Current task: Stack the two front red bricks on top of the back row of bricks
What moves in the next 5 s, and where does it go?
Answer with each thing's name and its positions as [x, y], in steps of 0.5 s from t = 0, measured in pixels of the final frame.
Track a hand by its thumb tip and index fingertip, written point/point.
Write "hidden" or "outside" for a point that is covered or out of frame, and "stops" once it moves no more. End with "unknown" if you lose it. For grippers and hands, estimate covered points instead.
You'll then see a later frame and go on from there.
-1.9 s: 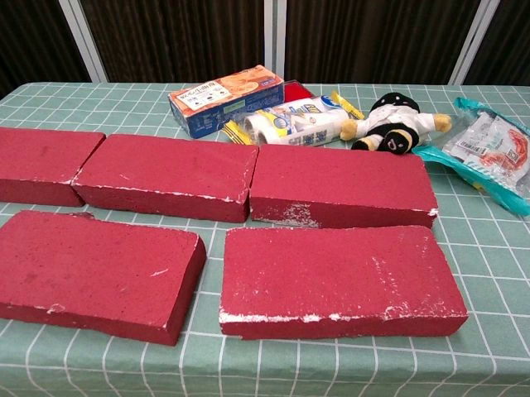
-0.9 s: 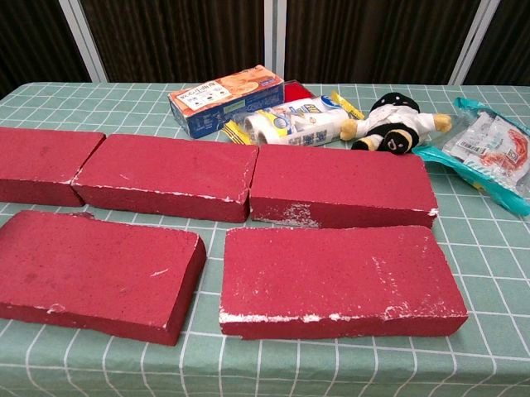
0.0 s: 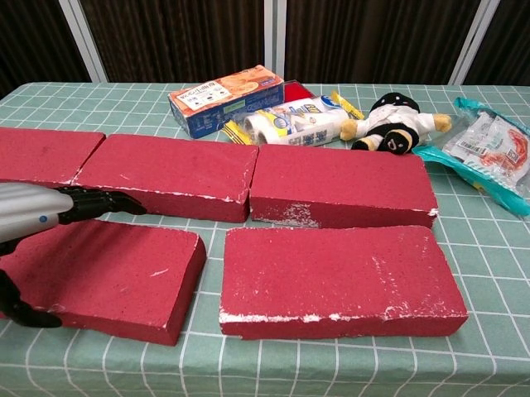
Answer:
red brick: [91, 275] [90, 272] [89, 268] [76, 245] [72, 176] [84, 133] [89, 137] [82, 136] [75, 141] [78, 146] [80, 147]
left robot hand: [61, 323]/[146, 212] [76, 322]/[153, 218] [72, 317]/[150, 216] [56, 293]/[135, 192] [56, 217]/[124, 128] [79, 164]/[135, 91] [89, 164]/[144, 101] [78, 164]/[137, 101] [70, 170]/[131, 108] [73, 173]/[133, 111] [76, 175]/[135, 113]

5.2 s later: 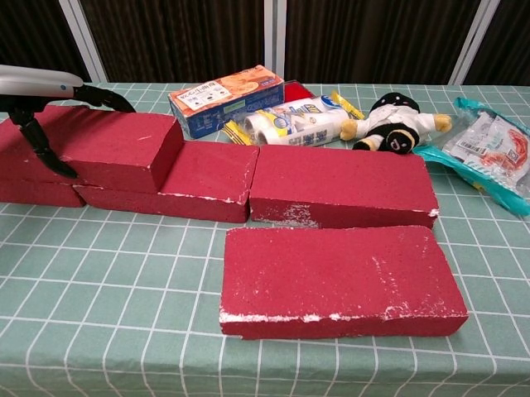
left robot hand: [77, 176]/[136, 113] [77, 175]/[136, 107] [67, 171]/[130, 98] [25, 172]/[92, 89] outside outside outside outside outside outside outside
right robot hand: outside outside outside outside [494, 264]/[438, 146] [416, 320]/[316, 197] [398, 319]/[313, 205] [393, 331]/[308, 215] [379, 340]/[300, 229] [373, 336]/[299, 226] [368, 336]/[298, 223]

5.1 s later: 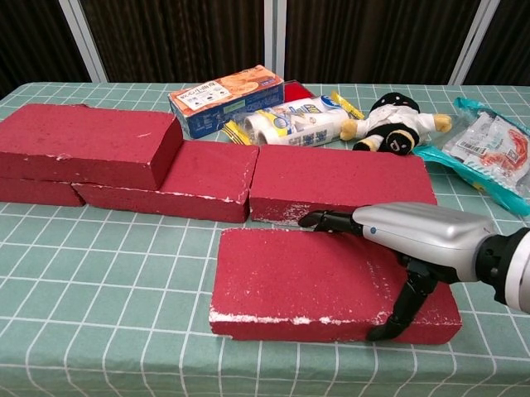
red brick with chipped white edge: [331, 287] [336, 250] [339, 154] [313, 132] [285, 143] [267, 152] [258, 156] [255, 158] stops
right robot hand: [368, 336]/[298, 222] [372, 301]/[307, 183] [371, 200]/[316, 85] [338, 166]/[291, 75] [307, 174]/[265, 91] [289, 181]/[252, 101] [279, 183]/[244, 106] [275, 186]/[241, 109] stops

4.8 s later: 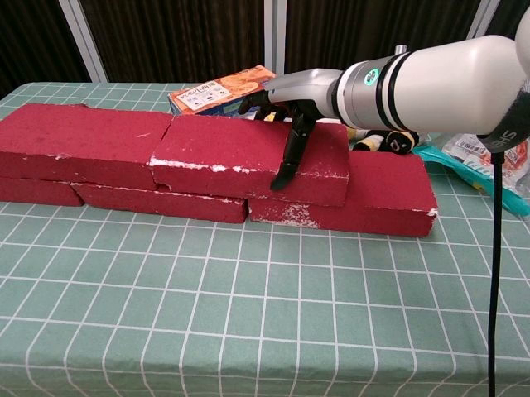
right robot hand: [272, 188]/[238, 111] [271, 185]/[236, 108] [271, 187]/[235, 110] [270, 188]/[234, 111] [272, 186]/[236, 108] [324, 164]/[287, 75] [441, 119]/[403, 7] [378, 160]/[340, 68] [344, 171]/[310, 82] [344, 172]/[309, 84] [351, 160]/[306, 70]

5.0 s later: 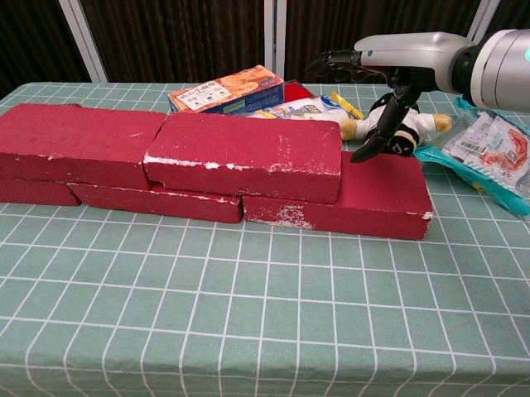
red brick with chipped white edge: [244, 157] [244, 157] [244, 157] [245, 157] [249, 155] [254, 151] [251, 154] [245, 157] [242, 160] stops
right robot hand: [351, 160]/[306, 70] [316, 176]/[268, 92] [287, 181]/[251, 102] [287, 183]/[254, 104] [291, 179]/[260, 102] [297, 174]/[265, 98] [294, 178]/[263, 101] [288, 181]/[258, 104] [284, 183]/[255, 107] [282, 183]/[252, 107] [297, 172]/[264, 88]

